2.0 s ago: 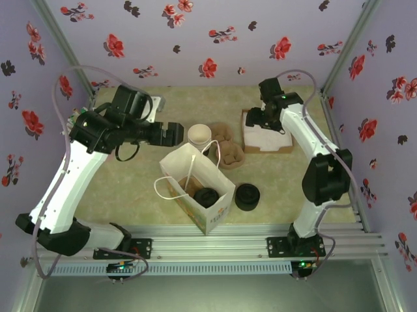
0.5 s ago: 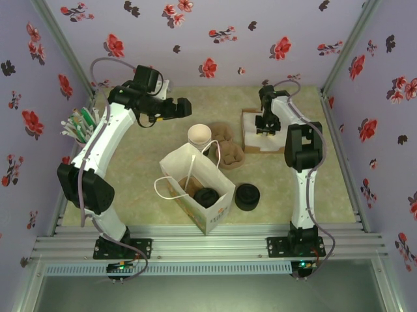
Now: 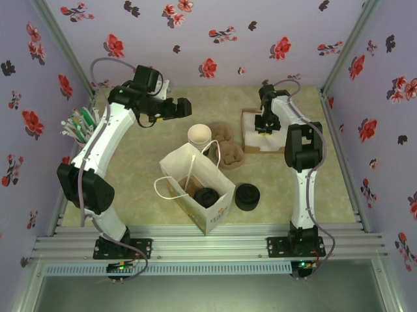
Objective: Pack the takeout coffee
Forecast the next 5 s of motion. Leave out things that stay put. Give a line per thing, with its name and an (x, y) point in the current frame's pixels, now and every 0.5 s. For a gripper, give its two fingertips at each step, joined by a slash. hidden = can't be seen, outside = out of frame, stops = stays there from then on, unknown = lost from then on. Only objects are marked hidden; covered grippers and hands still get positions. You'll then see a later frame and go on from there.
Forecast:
white paper napkin: (267, 131) (267, 131) (267, 129) (260, 120) (247, 107) (234, 94) (226, 96) (220, 108) (225, 109) (206, 111) (191, 117)
robot's left gripper: (167, 116)/(188, 112) (168, 116)/(189, 112) (168, 116)/(189, 112) (166, 113)/(187, 108) (174, 102)/(191, 99) (196, 90)/(214, 97) (204, 91)/(221, 115) (218, 99)/(229, 124) (223, 108)/(228, 121) (219, 112)/(219, 112) (189, 115)/(189, 115)
robot's right gripper: (262, 134)/(264, 134) (263, 131)/(265, 131) (265, 126)/(266, 126) (269, 117)/(270, 117) (270, 99)/(270, 100) (247, 87)/(247, 87) (234, 97)/(235, 97) (226, 103)/(226, 103) (223, 102)/(223, 102) (220, 99)/(224, 99) (238, 103)/(254, 101)

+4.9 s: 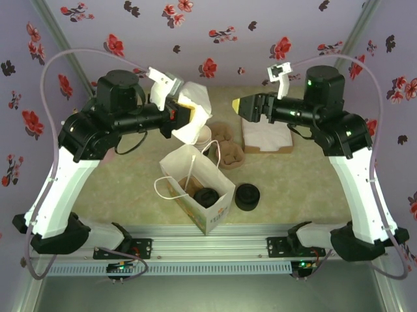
white paper napkin: (192, 112) (187, 136) (185, 158) (192, 170) (190, 175) (191, 179) (194, 184) (196, 188) (198, 192) stops
robot's left gripper: (194, 110)/(194, 110) (172, 131)/(172, 131) (185, 148)/(185, 148) (193, 159)/(193, 159) (191, 166)/(193, 166) (180, 166)/(197, 160) (162, 149)/(191, 141) (129, 123)/(161, 121) (104, 124)/(136, 121) (100, 142)/(126, 132) (108, 152)/(130, 142)
robot's right gripper: (235, 103)/(247, 101) (246, 105)/(266, 107) (252, 110)/(273, 114) (253, 116)/(274, 120) (254, 117)/(275, 122) (255, 118)/(276, 122) (257, 118)/(278, 122) (269, 126)/(293, 129) (279, 134)/(306, 138) (293, 138)/(319, 147) (301, 148)/(324, 160)

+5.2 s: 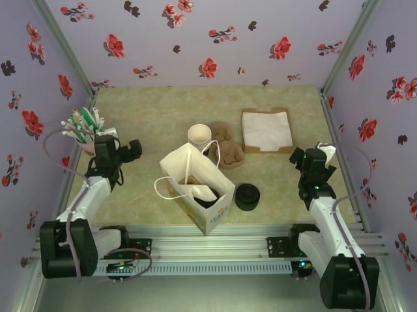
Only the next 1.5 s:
robot's left gripper: (113, 149)/(135, 143) (124, 148)/(146, 148) (122, 148)/(144, 148) (119, 145)/(141, 145)
robot's right gripper: (302, 151)/(324, 163) (300, 153)/(321, 165) (287, 144)/(309, 151) (285, 143)/(307, 149)

